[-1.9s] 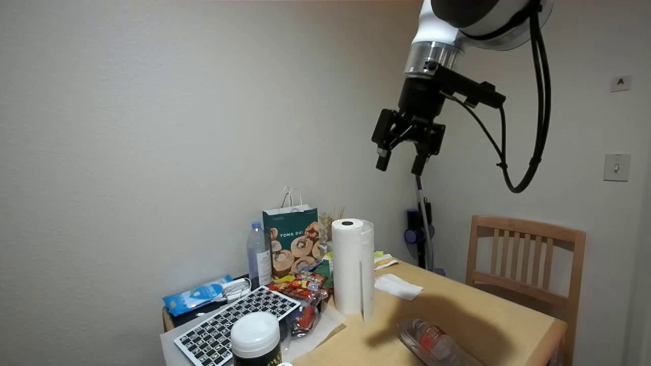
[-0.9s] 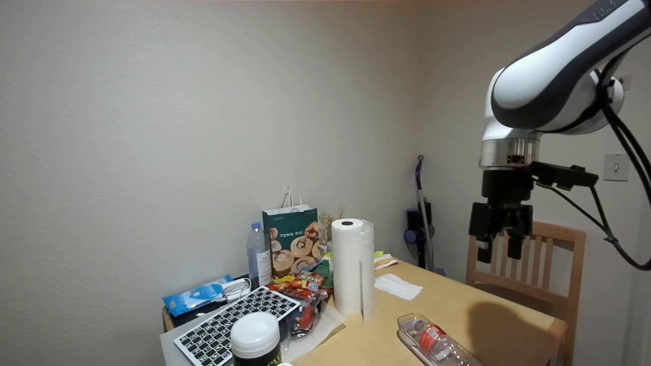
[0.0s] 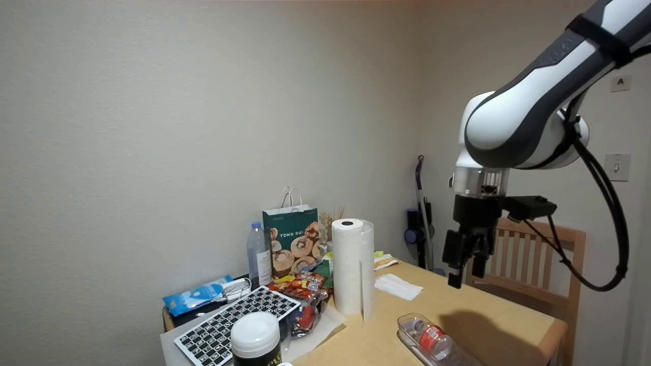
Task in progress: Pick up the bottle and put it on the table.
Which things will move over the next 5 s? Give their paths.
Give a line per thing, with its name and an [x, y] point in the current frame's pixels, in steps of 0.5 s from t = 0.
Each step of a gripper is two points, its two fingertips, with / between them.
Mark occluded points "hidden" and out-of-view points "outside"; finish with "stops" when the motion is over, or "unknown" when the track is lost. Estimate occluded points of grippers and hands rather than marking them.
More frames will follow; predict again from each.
gripper: [479, 276]/[457, 285] [461, 295]/[440, 308] [457, 298]/[437, 312] [452, 305]/[434, 324] [451, 306]/[433, 326] [460, 312]/[442, 335] [461, 318]/[440, 341] [461, 307]/[435, 327] [463, 323]/[435, 344] [458, 335]/[432, 357] [458, 334]/[432, 357]

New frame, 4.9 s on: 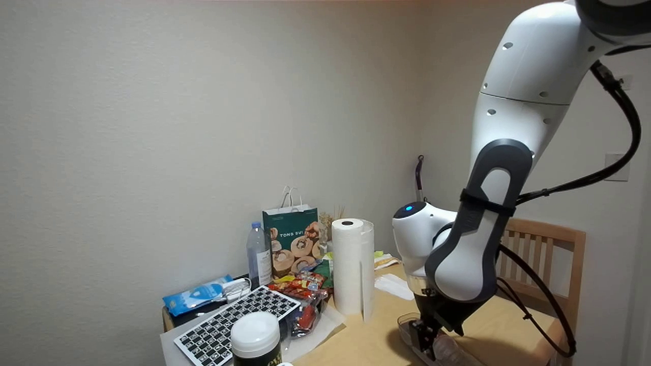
clear plastic bottle with red label: [440, 346] [440, 346] [438, 344] [439, 344] [439, 345] [441, 346] [422, 319] [402, 290] [391, 285] [390, 280] [389, 276]
gripper: [458, 334]/[432, 357] [449, 333]/[423, 353] [443, 324]/[416, 341] [448, 321]/[420, 336] [444, 329]/[427, 337] [440, 333]/[433, 336] [424, 302]/[418, 305] [397, 261]/[390, 263] [385, 259]/[379, 260] [381, 243]/[375, 244] [383, 244]/[376, 245]

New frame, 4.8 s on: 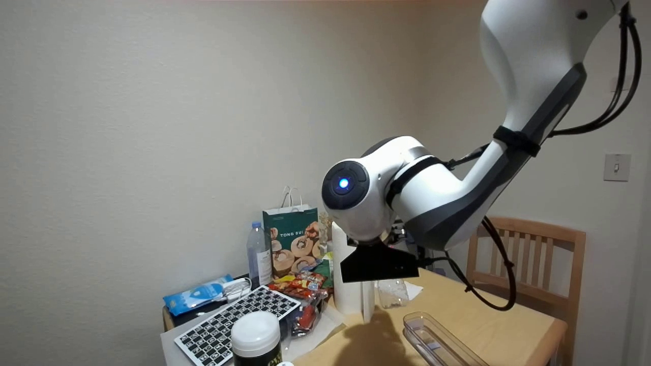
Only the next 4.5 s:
gripper: [384, 244]/[377, 245] [385, 243]/[379, 244] [393, 246]/[386, 246] [393, 262]/[387, 262] [391, 279]/[384, 279] [390, 284]/[383, 284] [392, 290]/[384, 289] [399, 295]/[374, 290] [394, 288]/[362, 283] [392, 291]/[360, 286]

